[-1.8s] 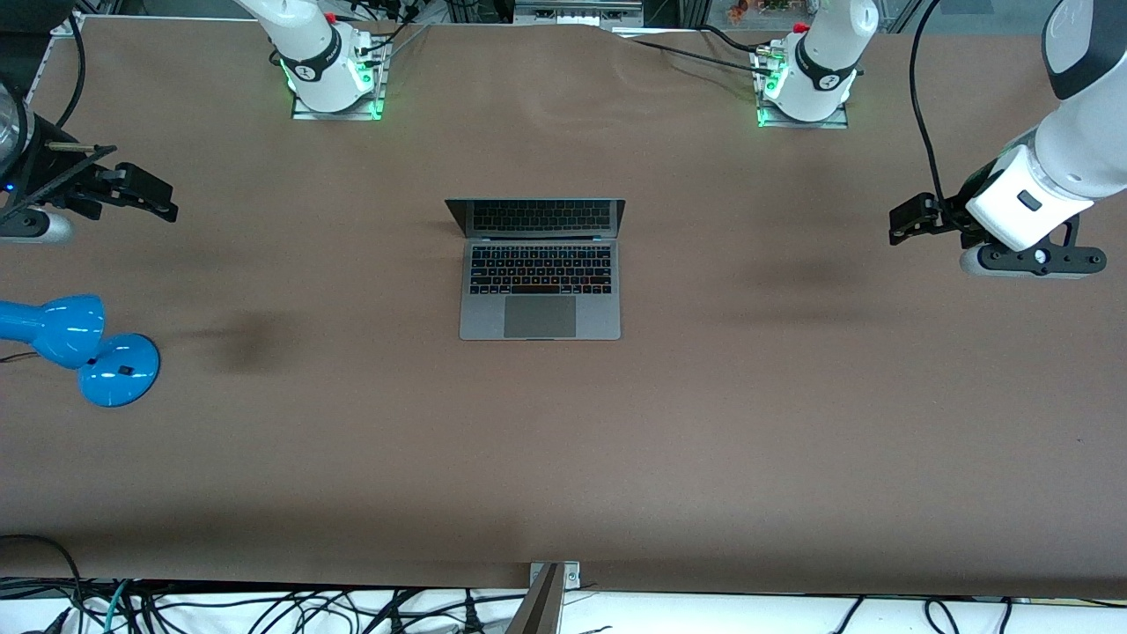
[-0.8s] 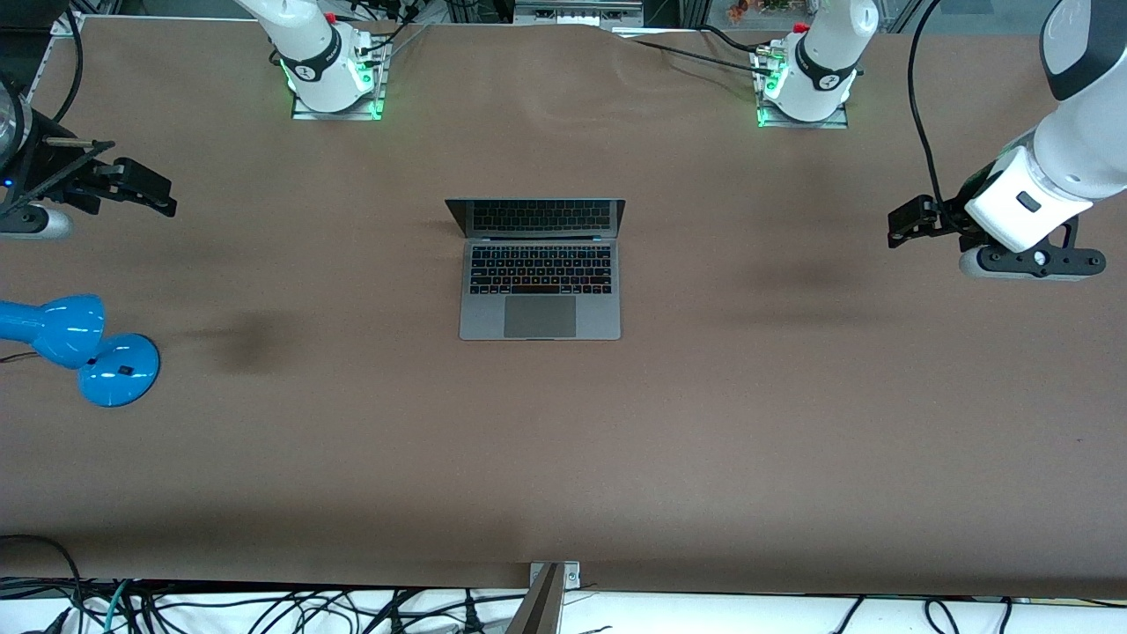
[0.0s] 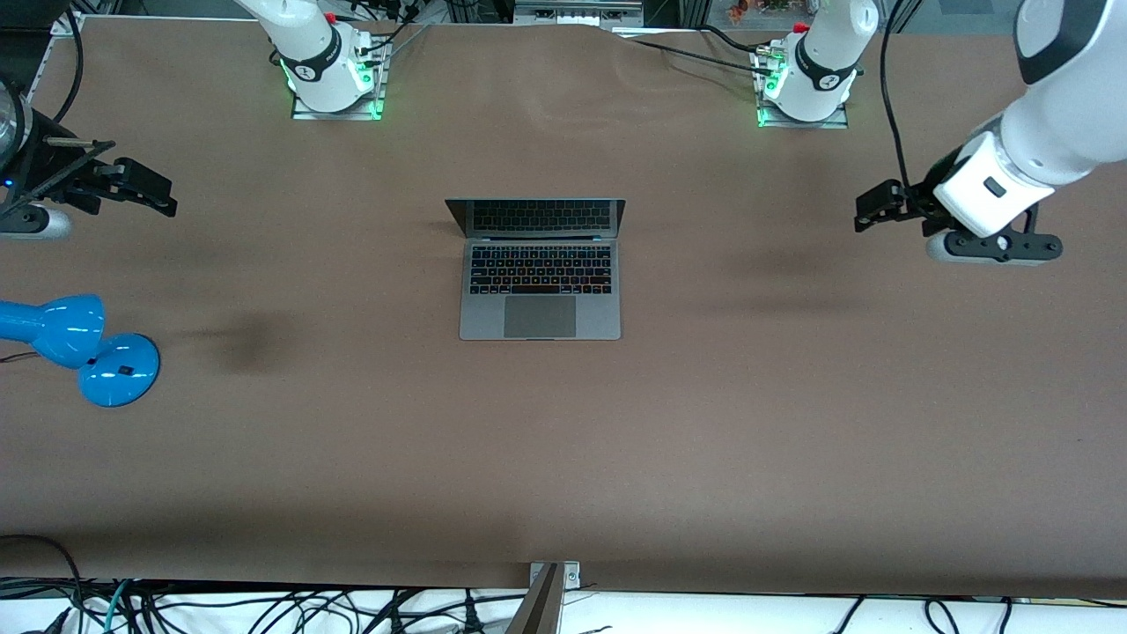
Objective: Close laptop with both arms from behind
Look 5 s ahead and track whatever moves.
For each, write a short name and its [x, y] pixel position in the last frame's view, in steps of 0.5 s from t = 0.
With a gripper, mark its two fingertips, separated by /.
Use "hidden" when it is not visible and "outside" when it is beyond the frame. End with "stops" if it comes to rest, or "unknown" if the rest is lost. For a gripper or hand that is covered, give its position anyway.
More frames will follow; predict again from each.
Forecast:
robot's left gripper: [858, 226]/[921, 229] [792, 205]/[855, 203] [699, 170]/[760, 163] [628, 155]/[683, 145] [579, 150]/[620, 145] [596, 169]/[598, 169] [609, 190]/[610, 190] [611, 215]/[611, 215] [609, 246]/[610, 246] [614, 271]/[614, 270] [615, 286]/[616, 286]
robot's right gripper: [102, 209]/[172, 211] [102, 209]/[172, 211] [102, 208]/[172, 211] [121, 211]/[190, 212] [271, 210]/[331, 200] [397, 166]/[442, 159] [447, 164]/[449, 163] [465, 192]/[466, 192] [468, 232]/[469, 232] [472, 261]/[473, 261] [478, 290]/[479, 290]

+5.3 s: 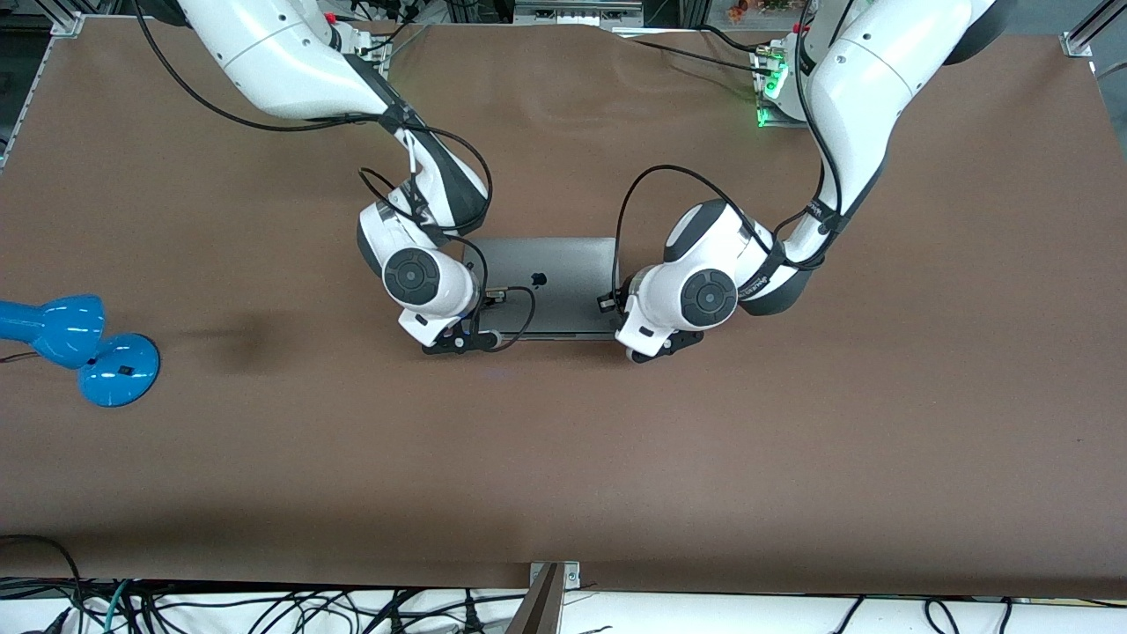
robot's left gripper: [617, 294]/[617, 294] [617, 307]/[617, 306] [615, 315]/[615, 315] [609, 322]/[623, 317] [605, 335]/[647, 320] [636, 319]/[686, 306] [722, 294]/[780, 280] [791, 282]/[854, 274] [849, 227]/[918, 222] [871, 165]/[941, 163] [888, 180]/[960, 183]
robot's right gripper: [480, 304]/[480, 304] [478, 308]/[478, 308] [475, 313]/[487, 312] [422, 327]/[467, 325] [367, 324]/[418, 325] [298, 332]/[352, 335] [237, 327]/[296, 328] [175, 280]/[241, 282] [126, 225]/[199, 229] [101, 227]/[173, 235] [96, 213]/[167, 222]

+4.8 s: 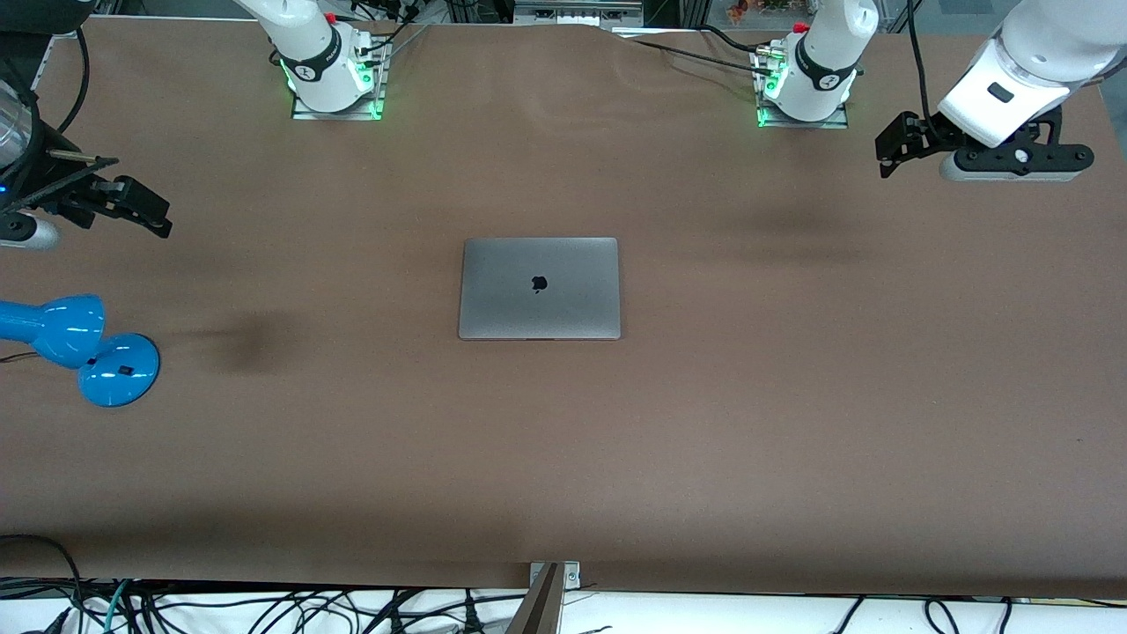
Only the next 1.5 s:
robot's left gripper: [883, 171]/[954, 171] [889, 202]/[963, 206] [881, 208]/[955, 215] [895, 204]/[970, 209]

